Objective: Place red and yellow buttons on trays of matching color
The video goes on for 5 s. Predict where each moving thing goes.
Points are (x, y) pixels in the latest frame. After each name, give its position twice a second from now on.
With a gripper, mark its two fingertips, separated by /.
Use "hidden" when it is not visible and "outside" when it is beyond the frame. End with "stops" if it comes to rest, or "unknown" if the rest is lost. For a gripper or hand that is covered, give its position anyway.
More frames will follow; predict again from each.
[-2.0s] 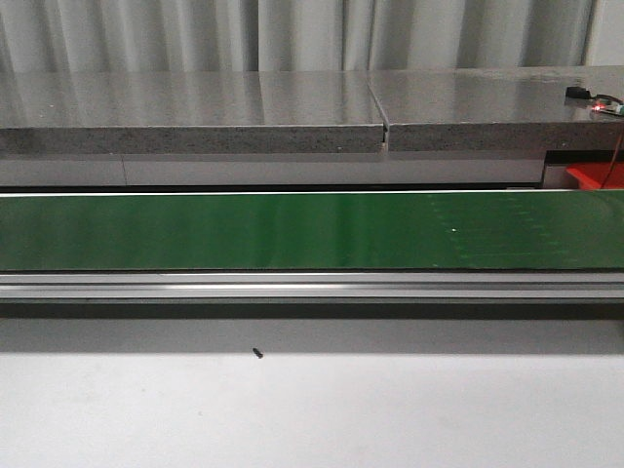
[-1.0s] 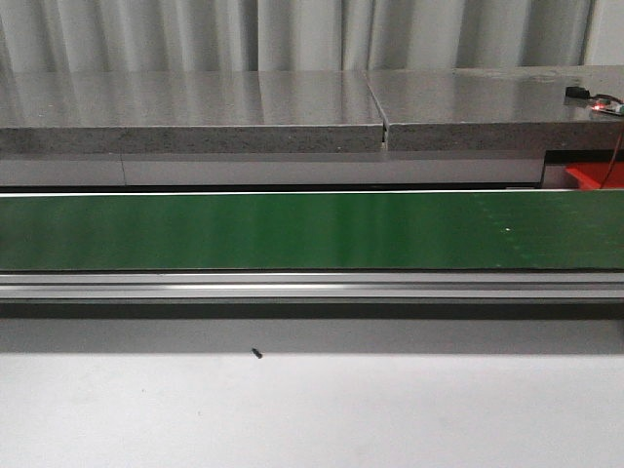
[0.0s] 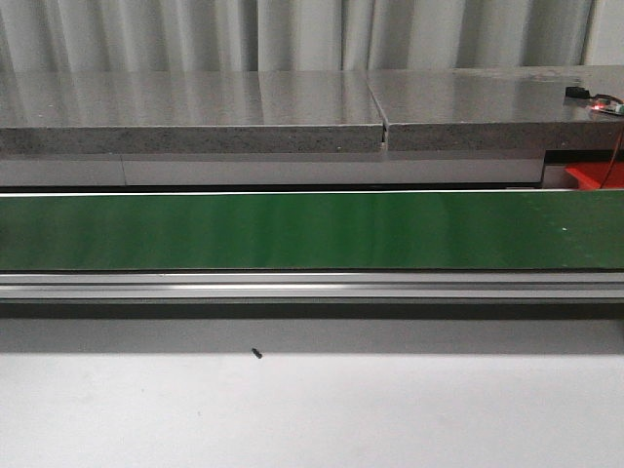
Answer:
yellow push button: hidden hidden (2, 207) (6, 199) (19, 192) (40, 191) (64, 190) (92, 190) (123, 190) (151, 190) (182, 189)

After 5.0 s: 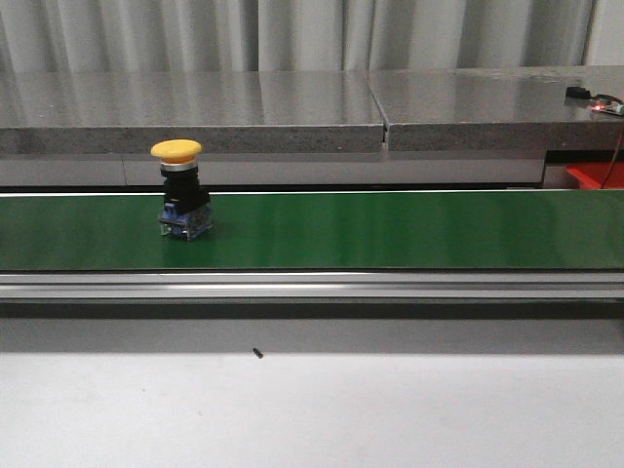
yellow push button: (182, 189) (208, 189) (234, 189) (261, 189) (289, 189) (317, 189) (346, 189) (374, 188) (403, 188) (433, 188) (462, 187)
yellow push button: hidden hidden hidden hidden hidden hidden hidden hidden (9, 192) (22, 191) (46, 190)
robot's right gripper: outside outside outside outside outside outside outside outside outside outside (521, 124)/(587, 132)

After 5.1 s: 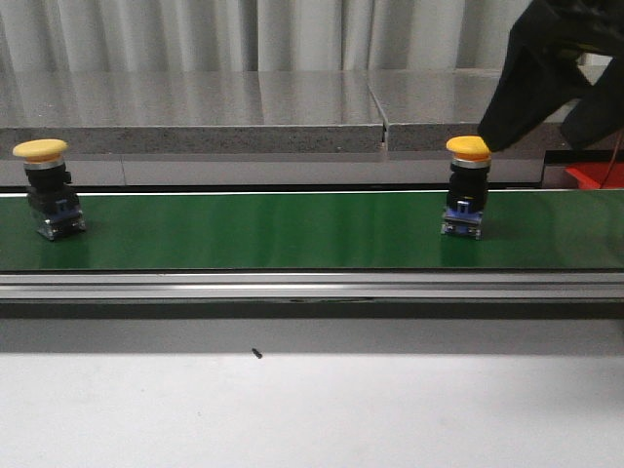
yellow push button: (468, 187) (499, 187) (522, 190) hidden hidden hidden hidden hidden hidden hidden hidden
yellow push button: (51, 190) (79, 189) (107, 189) (135, 189) (164, 189) (192, 189) (220, 189) (248, 188) (278, 188) (303, 188) (331, 187)
robot's right gripper: (506, 128)/(570, 135) (479, 156)/(538, 154) (490, 171)/(522, 170) outside outside outside outside outside outside outside (543, 123)/(597, 120)

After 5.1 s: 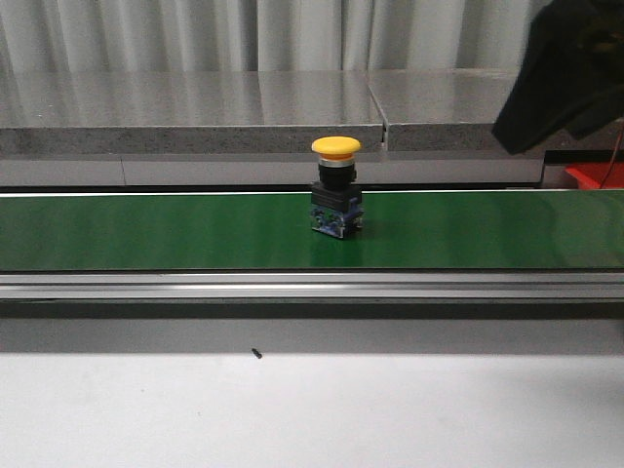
yellow push button: (336, 187) (366, 187) (392, 187) (415, 178) hidden hidden hidden hidden hidden hidden hidden
robot's right gripper: (515, 126)/(568, 122) (415, 149)/(462, 142) (381, 167)/(424, 160) (385, 164)/(412, 161) (544, 28)/(581, 35) outside stops

